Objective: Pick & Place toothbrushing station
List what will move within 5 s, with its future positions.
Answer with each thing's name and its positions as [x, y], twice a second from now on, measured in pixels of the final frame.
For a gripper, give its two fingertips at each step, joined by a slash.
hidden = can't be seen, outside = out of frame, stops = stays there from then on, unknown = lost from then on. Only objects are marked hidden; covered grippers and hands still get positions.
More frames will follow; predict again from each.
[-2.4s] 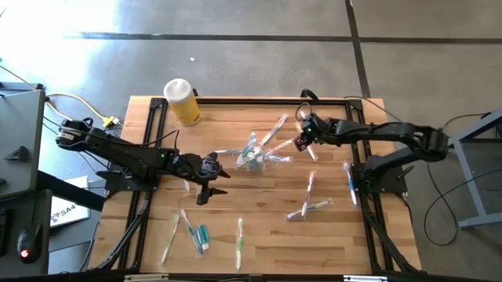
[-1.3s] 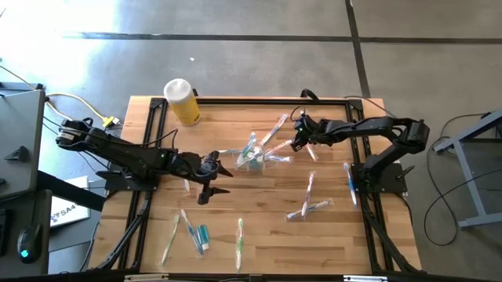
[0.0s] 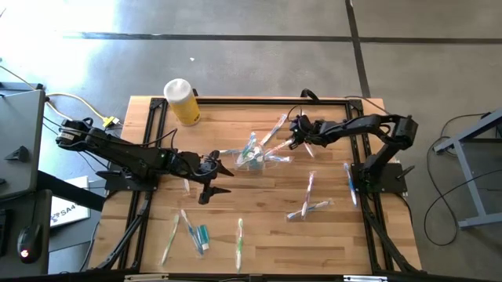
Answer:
wrapped pale pink toothbrush: [304, 139] [300, 138] hidden [307, 161] [294, 180] [288, 177] [287, 176] [277, 172] [268, 168] [258, 164] [238, 155]
robot's left gripper: [235, 176]/[232, 192] [237, 178]/[234, 193] [238, 171]/[238, 186] [245, 169]/[244, 185] [257, 171]/[255, 189] [272, 168]/[272, 186] [274, 165]/[274, 183] [274, 167]/[274, 175] [274, 171]/[274, 172] [258, 165]/[258, 166] [233, 145]/[233, 145]
robot's right gripper: [301, 138]/[305, 135] [304, 136]/[304, 136] [313, 124]/[313, 123] [295, 163]/[295, 163] [275, 175]/[275, 175] [272, 175]/[272, 175] [272, 174]/[272, 174] [271, 172]/[271, 172] [272, 174]/[272, 172] [286, 189]/[288, 173] [285, 190]/[286, 173]

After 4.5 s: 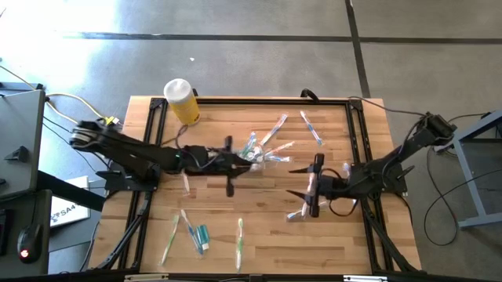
wrapped pale pink toothbrush: [258, 164] [238, 155] [241, 154] [245, 152] stops
wrapped blue toothbrush: [234, 151] [234, 151] [234, 151] [234, 151] [234, 151] [234, 151] [234, 151] [233, 151] [232, 149] [229, 147] [226, 144]
robot's left gripper: [258, 165]/[258, 166] [233, 145]/[233, 145] [239, 152]/[239, 152] [238, 149]/[238, 150] [238, 151]/[239, 152] [243, 154]/[244, 159] [240, 151]/[242, 159] [222, 147]/[225, 156] [217, 142]/[220, 150] [221, 145]/[222, 153] [216, 152]/[217, 157]

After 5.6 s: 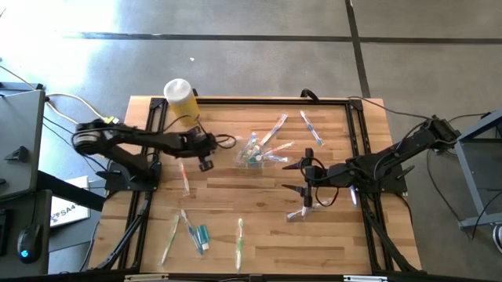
wrapped blue toothbrush: [222, 140] [224, 137] [246, 172] [257, 179] [263, 177] [264, 178] [267, 172] [272, 161] [275, 153] stops
robot's left gripper: [209, 146]/[209, 147] [207, 136]/[208, 136] [239, 180]/[239, 180] [256, 177]/[256, 178] [257, 179]/[257, 180] [257, 179]/[257, 179] [256, 177]/[257, 182] [255, 174]/[256, 186] [254, 173]/[255, 186] stops
robot's right gripper: [281, 185]/[282, 170] [285, 203]/[281, 187] [278, 184]/[277, 168] [274, 193]/[271, 176] [266, 186]/[266, 169] [267, 185]/[266, 178] [266, 183]/[266, 182] [279, 190]/[279, 190] [278, 149]/[279, 149] [275, 147]/[275, 147] [274, 151]/[274, 150]

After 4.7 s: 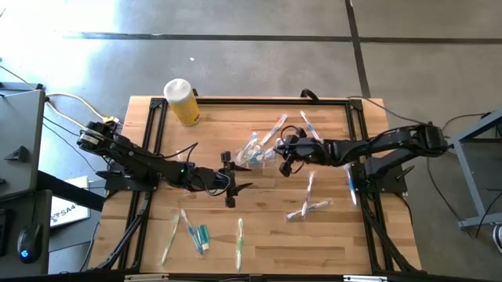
robot's left gripper: [252, 171]/[254, 183] [248, 171]/[249, 183] [235, 175]/[236, 187] [224, 201]/[221, 212] [211, 217]/[206, 226] [208, 225]/[203, 234] [209, 220]/[201, 238] [206, 218]/[199, 234] [206, 217]/[200, 232] [213, 221]/[204, 235] [215, 227]/[205, 240]
robot's right gripper: [274, 149]/[274, 148] [273, 153]/[274, 150] [272, 155]/[276, 146] [271, 155]/[274, 143] [274, 170]/[275, 157] [276, 178]/[275, 164] [269, 184]/[269, 171] [264, 199]/[262, 186] [267, 206]/[264, 193] stops

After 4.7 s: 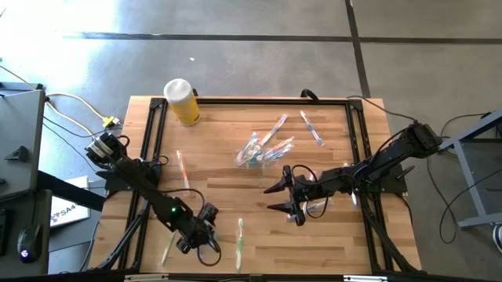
teal toothpaste tube: [210, 233] [210, 233] hidden [217, 232] [219, 230] [220, 229] [225, 223] stops
robot's left gripper: [215, 227]/[205, 240] [215, 228]/[205, 241] [213, 232]/[209, 238] [216, 231]/[214, 233] [217, 229]/[217, 230] [218, 229]/[218, 230] [226, 222]/[226, 222] [229, 219]/[229, 219] [226, 223]/[226, 224] [226, 218]/[225, 224] [228, 210]/[225, 224]
robot's right gripper: [267, 207]/[264, 193] [267, 206]/[264, 193] [268, 208]/[265, 195] [274, 222]/[269, 209] [278, 232]/[272, 218] [269, 229]/[265, 216] [246, 220]/[246, 207] [246, 227]/[247, 210] stops

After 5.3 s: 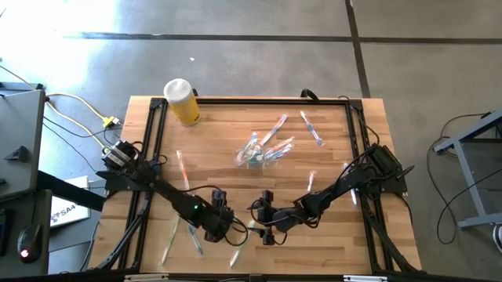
teal toothpaste tube: hidden [228, 217] [229, 215] [230, 214] [232, 213] [233, 212] [233, 212] [233, 212] [235, 212] [237, 215] [240, 216]
robot's left gripper: [228, 208]/[226, 221] [226, 210]/[225, 215] [228, 209]/[228, 211] [228, 212]/[228, 212] [228, 215]/[228, 215] stops

